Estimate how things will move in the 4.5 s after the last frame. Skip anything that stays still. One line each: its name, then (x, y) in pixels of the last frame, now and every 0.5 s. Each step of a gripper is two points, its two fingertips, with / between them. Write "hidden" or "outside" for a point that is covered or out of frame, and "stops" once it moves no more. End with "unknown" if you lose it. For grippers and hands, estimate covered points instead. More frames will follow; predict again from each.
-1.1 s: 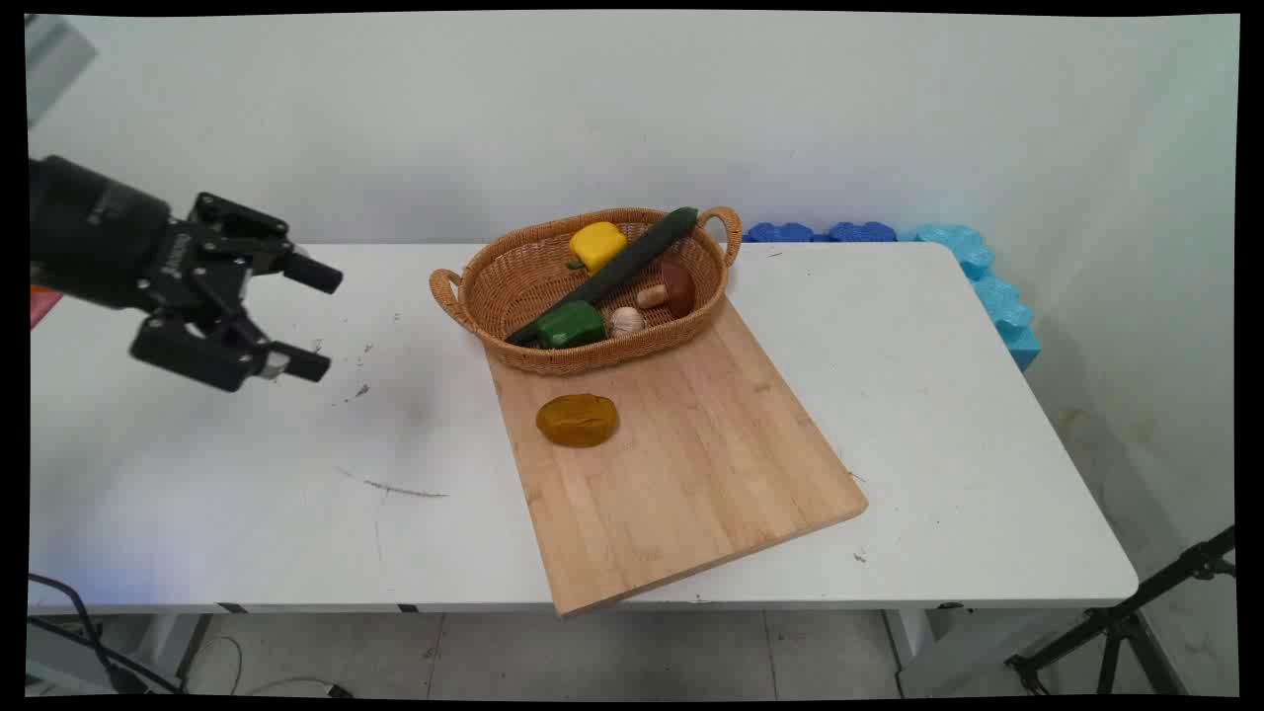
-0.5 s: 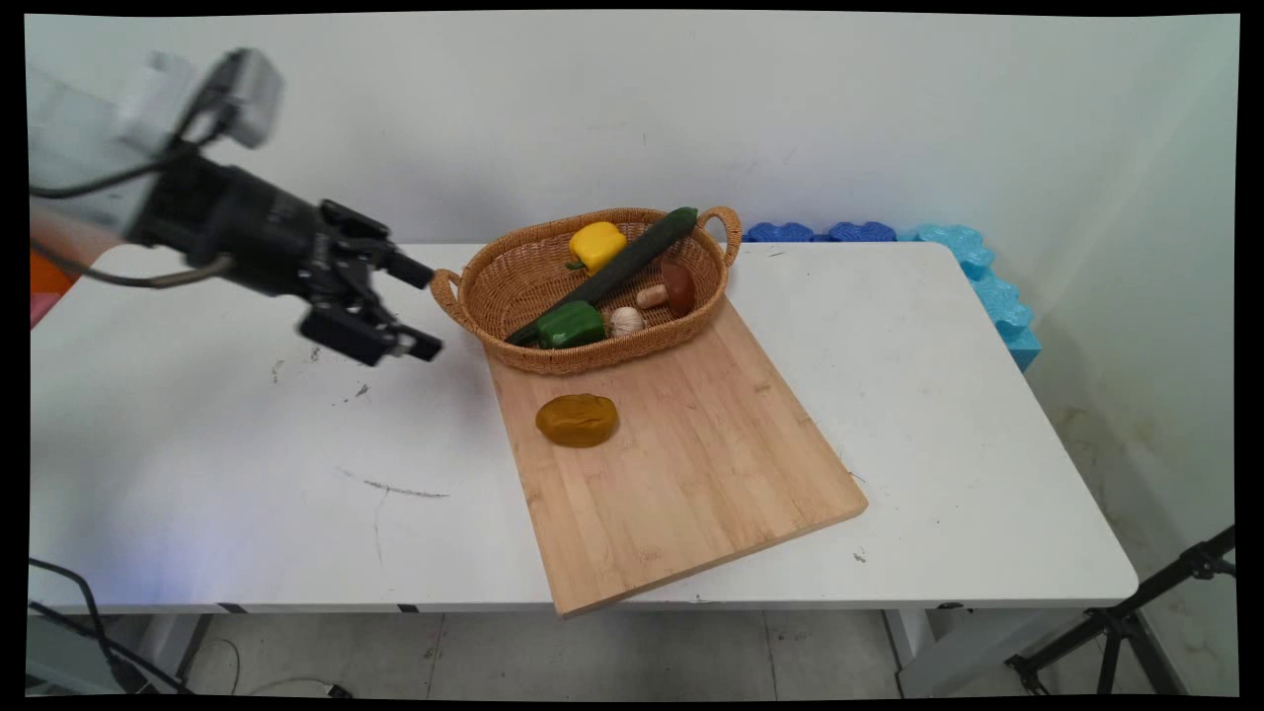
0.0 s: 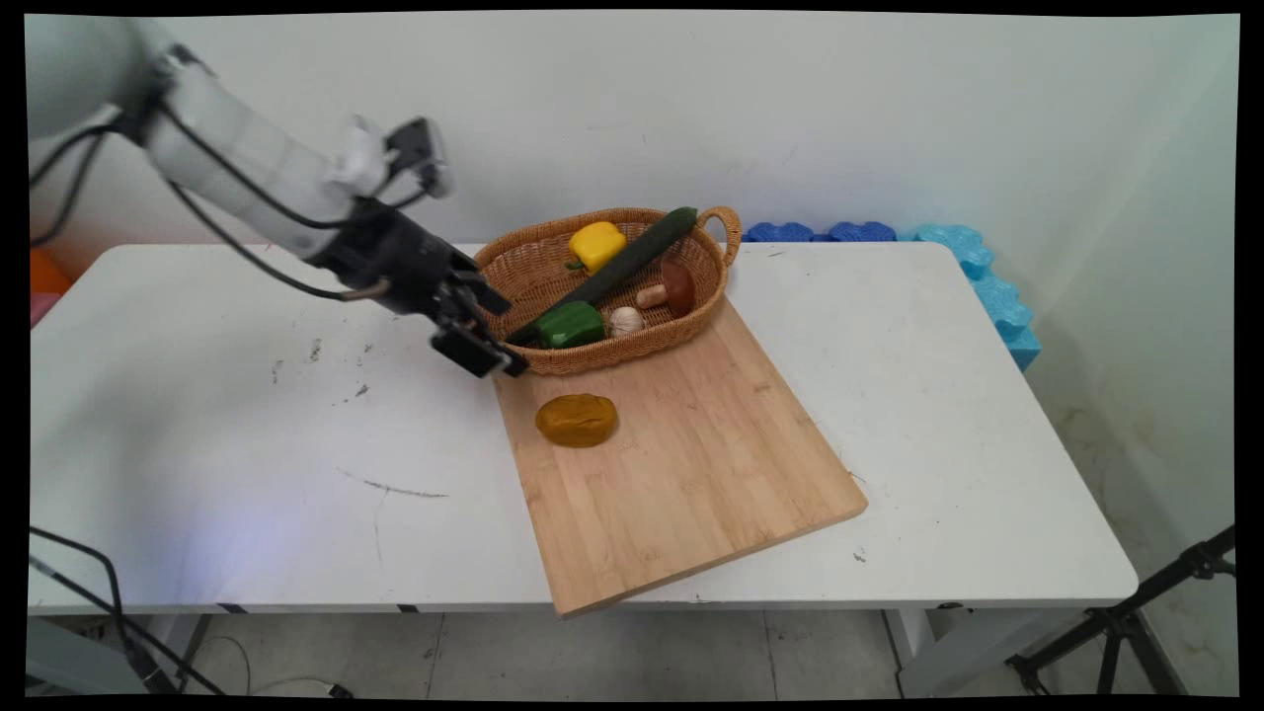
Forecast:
yellow-brown potato: (577, 421) (577, 421) (577, 421) (577, 421) (580, 424) (583, 423) (581, 357) (561, 253) (529, 225) (521, 243)
black robot gripper: (508, 308)/(523, 367) (550, 349)/(570, 409) (568, 375)/(579, 434) (575, 386)/(581, 444) (580, 396)/(586, 443) (584, 401)/(591, 438) (581, 338)/(589, 371) (566, 236)/(573, 263) (537, 212)/(543, 236) (529, 231)/(535, 255)

